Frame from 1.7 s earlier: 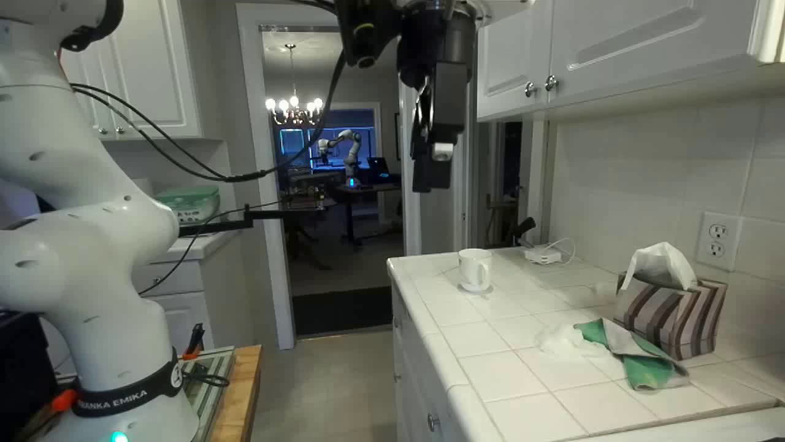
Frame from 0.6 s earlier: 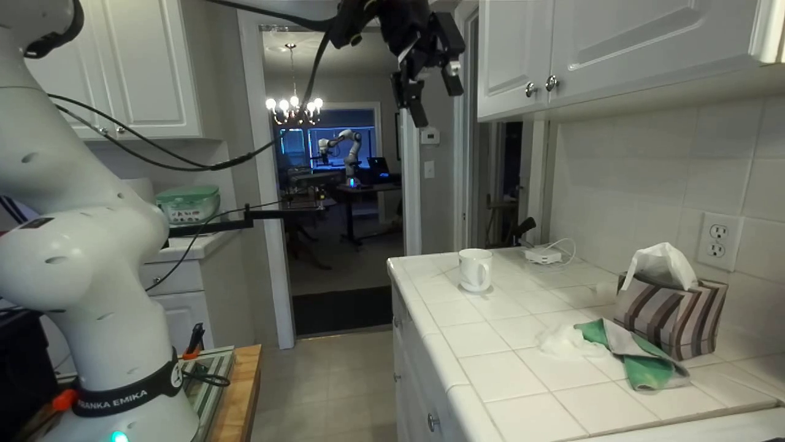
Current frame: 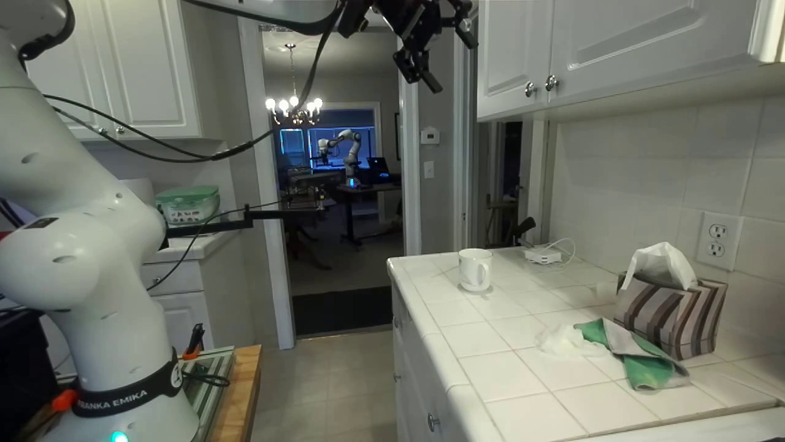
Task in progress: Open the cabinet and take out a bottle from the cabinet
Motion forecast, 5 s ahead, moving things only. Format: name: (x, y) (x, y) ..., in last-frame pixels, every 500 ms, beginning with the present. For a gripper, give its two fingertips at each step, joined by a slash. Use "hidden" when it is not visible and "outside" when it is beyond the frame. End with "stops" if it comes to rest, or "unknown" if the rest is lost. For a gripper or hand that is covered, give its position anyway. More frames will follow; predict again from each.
gripper: (475, 47)/(442, 89) (480, 48)/(446, 88) (491, 51)/(459, 87) (517, 52)/(486, 87) (520, 72)/(491, 102) (525, 74)/(496, 104) (532, 83)/(503, 112) (530, 84)/(500, 112) (487, 95)/(457, 117) (489, 80)/(457, 106) (518, 84)/(484, 111)

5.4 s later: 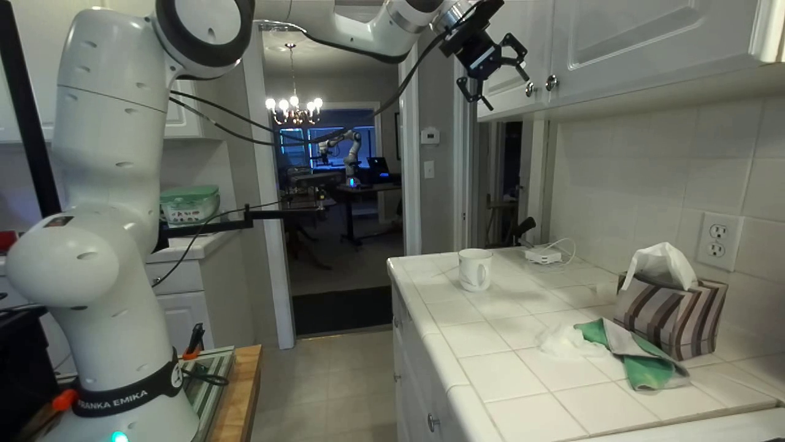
white cabinet door: (513, 55) (513, 55) (513, 55) (511, 55) (506, 56) (497, 56) (492, 56) (509, 55) stops
gripper: (527, 81)/(494, 109) (534, 78)/(502, 107) (534, 84)/(503, 112) (531, 85)/(500, 112) (514, 88)/(482, 113) (465, 99)/(435, 117) (393, 106)/(367, 118) (437, 84)/(408, 102) (496, 78)/(462, 105) (523, 74)/(490, 106) (524, 80)/(492, 107)

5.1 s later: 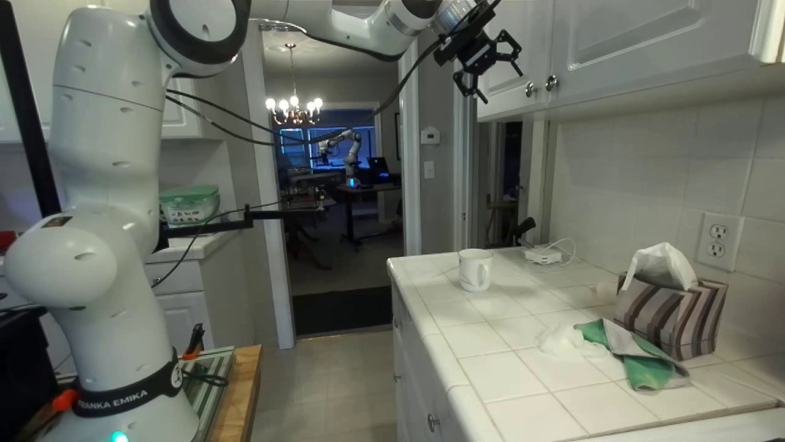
gripper: (521, 76)/(489, 102) (506, 80)/(472, 101) (523, 96)/(484, 112) (516, 99)/(478, 113) (516, 99)/(478, 113) (516, 99)/(478, 113) (505, 94)/(469, 104) (519, 84)/(483, 93) (532, 85)/(496, 93) (534, 92)/(498, 99) (535, 94)/(499, 99)

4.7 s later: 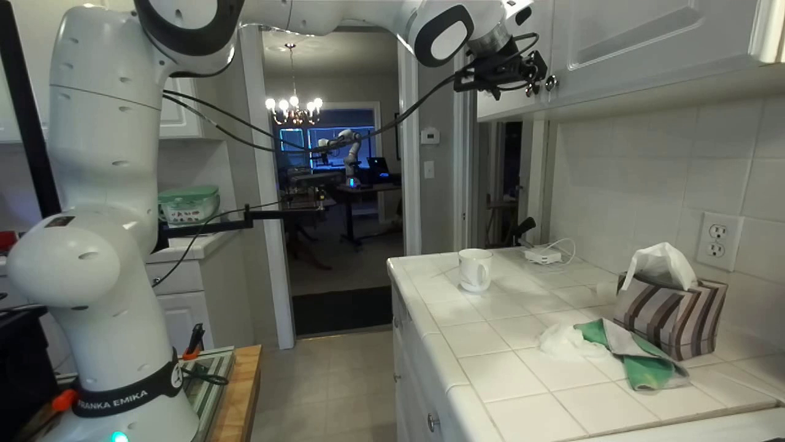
white cabinet door: (513, 55) (513, 55) (508, 55) (484, 56) (450, 58) (429, 59) stops
gripper: (536, 92)/(500, 98) (534, 93)/(498, 98) (518, 93)/(482, 97) (474, 92)/(442, 94) (413, 97)/(386, 94) (366, 100)/(345, 99) (400, 71)/(381, 83) (443, 57)/(424, 75) (479, 38)/(456, 56) (489, 34)/(465, 51) (513, 30)/(489, 49)

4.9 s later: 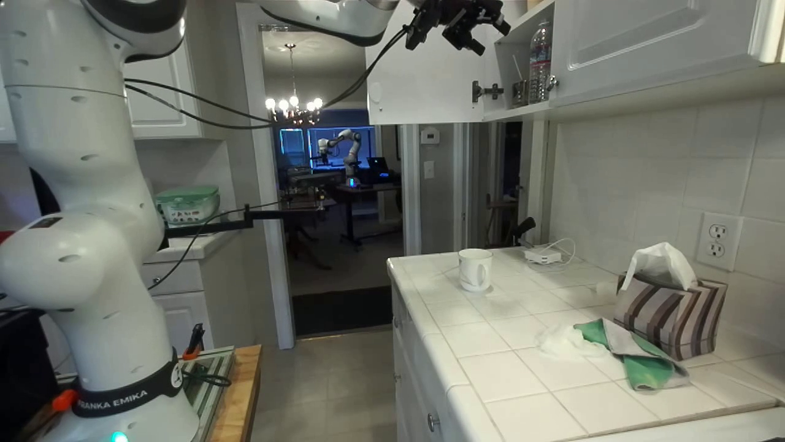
gripper: (508, 32)/(484, 51) (527, 32)/(501, 48) (527, 45)/(500, 60) (536, 38)/(508, 56) (533, 25)/(505, 44) (533, 26)/(505, 44) (526, 27)/(499, 47) (530, 37)/(503, 56) (538, 34)/(512, 55) stops

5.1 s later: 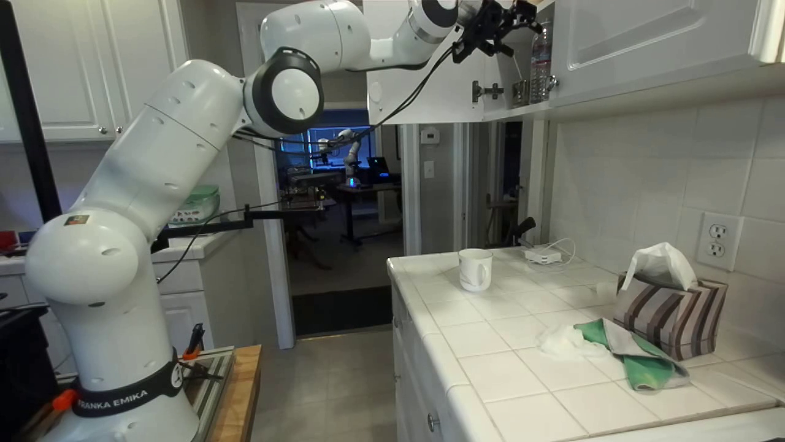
clear plastic water bottle: (541, 63) (541, 63) (541, 63) (541, 63) (541, 63) (541, 63) (541, 63) (542, 62) (545, 61) (541, 57) (522, 60)
gripper: (540, 30)/(514, 52) (540, 30)/(514, 52) (540, 30)/(514, 52) (542, 30)/(516, 52) (546, 22)/(519, 45) (545, 21)/(519, 43) (550, 13)/(525, 37) (554, 23)/(537, 39) (552, 19)/(543, 28) (552, 13)/(543, 22) (529, 13)/(520, 21)

